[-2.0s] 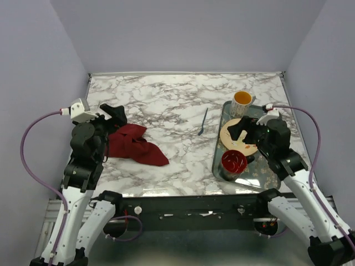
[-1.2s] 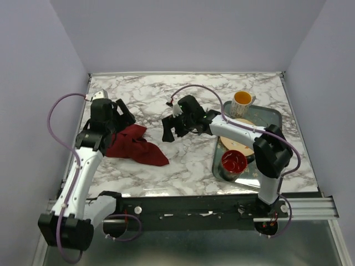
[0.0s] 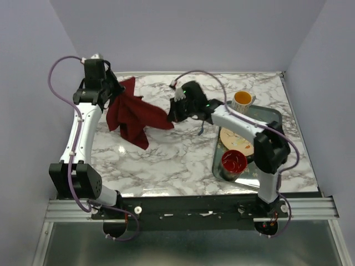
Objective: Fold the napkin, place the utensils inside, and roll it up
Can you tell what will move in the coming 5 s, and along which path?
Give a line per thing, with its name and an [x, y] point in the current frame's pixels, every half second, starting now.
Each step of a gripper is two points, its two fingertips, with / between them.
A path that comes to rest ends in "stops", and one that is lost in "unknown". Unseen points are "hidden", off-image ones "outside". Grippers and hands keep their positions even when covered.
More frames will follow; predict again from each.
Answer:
dark red napkin: [135, 113] [139, 108] [143, 133] [143, 133] [143, 133] [143, 133] [143, 134] [144, 135] [143, 131] [148, 103] [157, 109]
robot's left gripper: [123, 88]/[123, 88] [100, 118]/[116, 107] [114, 105]/[129, 99] [140, 135]/[153, 135] [137, 142]/[148, 142] [130, 145]/[144, 142] [133, 147]/[144, 144] [133, 148]/[143, 146] [135, 142]/[135, 142] [120, 99]/[120, 99] [122, 104]/[122, 104]
robot's right gripper: [167, 119]/[167, 119] [158, 144]/[163, 136] [165, 110]/[178, 108] [170, 107]/[182, 107] [175, 112]/[182, 111] [174, 115]/[176, 114] [179, 119]/[179, 119] [182, 118]/[182, 118] [182, 114]/[182, 114] [184, 75]/[184, 75] [189, 73]/[189, 73]

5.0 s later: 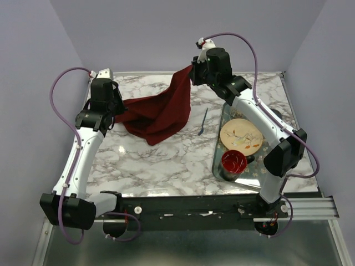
dark red napkin: [158, 110] [139, 89] [128, 135] [139, 144] [139, 131] stops
robot's left gripper: [122, 104]/[122, 104] [73, 64]/[73, 64] [23, 94]/[23, 94] [106, 94]/[106, 94] [96, 85]/[113, 79] [124, 128]/[137, 122] [127, 140]/[138, 130] [99, 154]/[105, 139] [81, 166]/[84, 153] [79, 172]/[82, 161] [78, 172]/[80, 164]
robot's right gripper: [189, 74]/[189, 74] [195, 79]/[195, 79] [216, 102]/[216, 102] [180, 102]/[180, 102] [183, 91]/[194, 89] [170, 126]/[178, 123] [171, 127]/[175, 126] [184, 117]/[188, 117] [172, 118]/[180, 115] [175, 119]/[177, 118] [176, 119]/[178, 119]

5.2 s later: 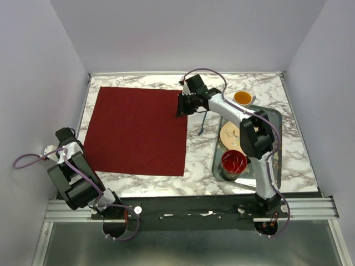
dark red napkin: [139, 131] [138, 131] [140, 129] [150, 121] [154, 121] stops
robot's left gripper: [77, 172]/[79, 165] [76, 166]/[76, 166] [82, 145]/[82, 145] [130, 95]/[130, 95] [160, 87]/[160, 87] [167, 93]/[167, 93] [171, 92]/[171, 92] [172, 92]/[172, 92] [174, 89]/[174, 89] stops
robot's right gripper: [177, 116]/[178, 116] [177, 113]/[179, 113] [182, 123]/[184, 123] [192, 114]/[194, 114] [200, 111]/[202, 112] [201, 111]/[203, 111] stops

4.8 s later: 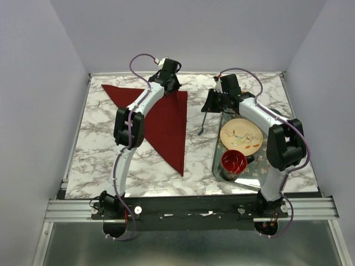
robot's left gripper: [176, 88]/[176, 88] [176, 90]/[176, 90] [177, 89]/[177, 89] [177, 89]/[177, 89] [178, 85]/[178, 85] [178, 86]/[178, 86] [176, 92]/[182, 89] [130, 81]/[136, 77] [126, 99]/[127, 99] [119, 99]/[119, 98] [114, 96]/[115, 96]
robot's right gripper: [203, 110]/[205, 111] [203, 110]/[205, 111] [202, 110]/[204, 111] [202, 110]/[204, 111] [202, 111]/[204, 111] [201, 111]/[203, 111] [200, 111]/[202, 112] [183, 127]/[188, 126] [170, 148]/[171, 148] [174, 163]/[175, 163] [176, 164]/[176, 164]

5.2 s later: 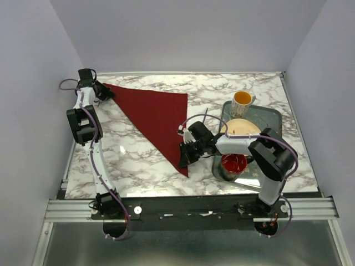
robot's left gripper: [112, 95]/[113, 94] [112, 95]/[113, 95] [109, 90]/[110, 89] [108, 90]/[109, 89] [107, 93]/[108, 91] [111, 91]/[113, 87] [146, 127]/[148, 126] [145, 132]/[146, 131] [143, 130]/[145, 129] stops
robot's right gripper: [179, 166]/[180, 166] [181, 163]/[182, 162] [183, 168]/[185, 167] [183, 162]/[185, 161] [187, 170]/[188, 169] [169, 151]/[173, 148] [154, 142]/[156, 141] [158, 150]/[159, 150] [162, 157]/[163, 156] [170, 161]/[172, 160] [181, 171]/[182, 171]

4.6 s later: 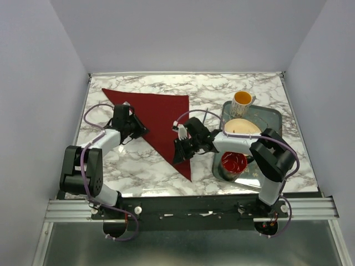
blue fork: [203, 122] [203, 122] [203, 122] [203, 122] [203, 122] [203, 122] [198, 122] [192, 121] [188, 120] [186, 121] [183, 121]
robot's left gripper: [146, 131]/[148, 130] [140, 129]/[141, 127] [133, 117]/[136, 114] [152, 117]/[160, 113] [163, 120]/[172, 117] [162, 122]/[171, 119] [163, 122]/[172, 119] [170, 118]/[178, 115] [179, 121]/[185, 117] [182, 123]/[186, 120] [183, 122]/[185, 120]
robot's right gripper: [173, 164]/[174, 163] [182, 171]/[183, 170] [180, 166]/[184, 164] [191, 134]/[203, 134] [194, 118]/[207, 120] [198, 126]/[207, 127] [200, 129]/[205, 129] [204, 131]/[204, 131] [188, 132]/[188, 132] [185, 131]/[185, 131] [185, 131]/[185, 131]

